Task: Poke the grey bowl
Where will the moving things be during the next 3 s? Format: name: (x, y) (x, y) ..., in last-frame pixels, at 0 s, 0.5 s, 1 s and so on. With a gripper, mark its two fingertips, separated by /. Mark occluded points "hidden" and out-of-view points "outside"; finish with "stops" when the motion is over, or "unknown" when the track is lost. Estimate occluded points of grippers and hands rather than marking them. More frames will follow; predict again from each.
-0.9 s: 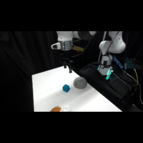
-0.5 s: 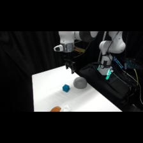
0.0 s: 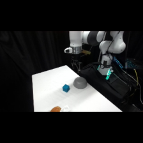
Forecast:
gripper: (74, 68)/(79, 72) (77, 69)/(78, 70) (78, 72)/(78, 72) (78, 78)/(78, 78) (79, 79)/(79, 79) (80, 77)/(80, 77) (80, 67)/(83, 69)

